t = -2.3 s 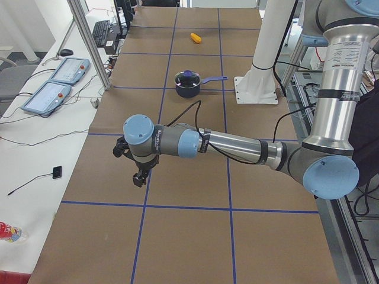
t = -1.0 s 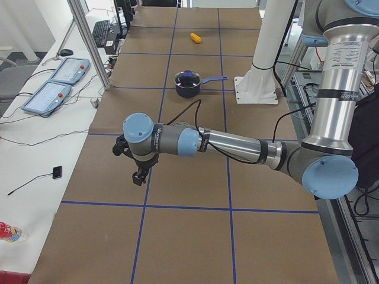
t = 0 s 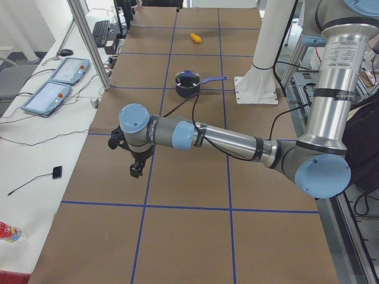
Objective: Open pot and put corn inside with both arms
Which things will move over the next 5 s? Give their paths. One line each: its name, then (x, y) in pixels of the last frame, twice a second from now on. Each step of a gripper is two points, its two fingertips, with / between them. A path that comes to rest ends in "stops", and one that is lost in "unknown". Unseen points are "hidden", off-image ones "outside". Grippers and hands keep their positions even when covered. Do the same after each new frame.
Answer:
robot's left gripper: (140, 173)/(151, 155) (143, 142)/(150, 125) (156, 109)/(159, 94) (170, 88)/(170, 75) (178, 78)/(178, 66) (181, 73)/(180, 62) (182, 72)/(182, 62) (182, 73)/(181, 63) (182, 76)/(181, 67) (184, 78)/(184, 69) (188, 80)/(188, 71)
robot's right gripper: (178, 12)/(181, 9) (182, 17)/(185, 13) (185, 21)/(188, 17) (187, 27)/(190, 22) (193, 30)/(195, 25) (193, 32)/(196, 27) (191, 33)/(194, 28) stops

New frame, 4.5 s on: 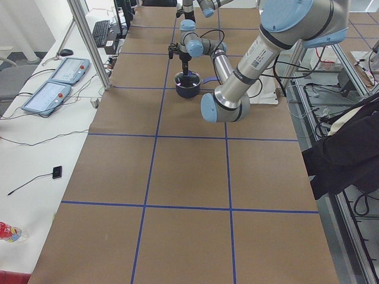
glass lid with blue knob: (188, 78) (188, 78) (188, 78) (188, 77) (187, 77) (180, 83) (177, 91) (173, 98) (169, 115) (164, 132) (163, 138)
robot's left gripper: (184, 78)/(184, 69) (188, 80)/(188, 71) (189, 80)/(188, 72) (189, 79)/(188, 72) (188, 76)/(188, 69) (181, 82)/(182, 75) (174, 91)/(177, 83) (172, 99)/(175, 91) (169, 114)/(173, 106) (163, 133)/(169, 125) (161, 143)/(167, 135)

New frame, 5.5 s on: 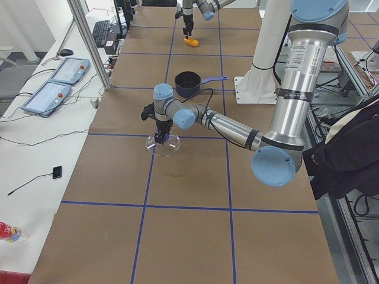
glass lid with blue knob: (163, 143) (163, 143) (163, 144) (163, 146) (163, 151) (164, 156) (165, 159) stops
yellow corn cob: (191, 42) (191, 42) (191, 42) (189, 40) (186, 35) (183, 37) (181, 39) (183, 43) (185, 46) (188, 55) (190, 65)
robot's left gripper: (161, 144)/(167, 135) (161, 144)/(167, 136) (161, 144)/(167, 136) (161, 146)/(167, 138) (161, 152)/(167, 144) (163, 157)/(169, 148) (163, 161)/(169, 153) (162, 163)/(168, 154) (160, 161)/(168, 147) (158, 149)/(165, 135) (160, 139)/(167, 124)
robot's right gripper: (188, 39)/(191, 36) (187, 40)/(191, 37) (188, 44)/(191, 41) (188, 44)/(190, 42) (184, 37)/(186, 36) (179, 37)/(181, 36) (178, 41)/(181, 40) (179, 43)/(182, 42) (182, 48)/(185, 46) (188, 58)/(191, 56) (191, 70)/(194, 68)

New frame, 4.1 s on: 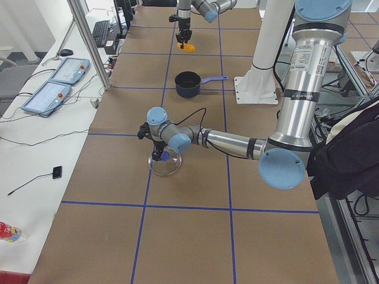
yellow corn cob: (186, 47) (188, 58) (191, 68) (191, 74) (190, 78) (189, 82) stops
robot's left gripper: (159, 159)/(167, 146) (158, 146)/(166, 131) (161, 138)/(168, 124) (161, 139)/(169, 124) (161, 140)/(169, 126) (159, 143)/(168, 128) (152, 150)/(162, 135) (148, 162)/(161, 145) (144, 175)/(158, 157) (141, 179)/(156, 161) (140, 178)/(155, 160)
robot's right gripper: (183, 49)/(186, 48) (190, 61)/(193, 59) (191, 71)/(194, 69) (187, 76)/(191, 74) (186, 78)/(190, 74) (173, 65)/(180, 60) (164, 43)/(169, 38) (166, 25)/(170, 20) (175, 6)/(176, 2) outside outside

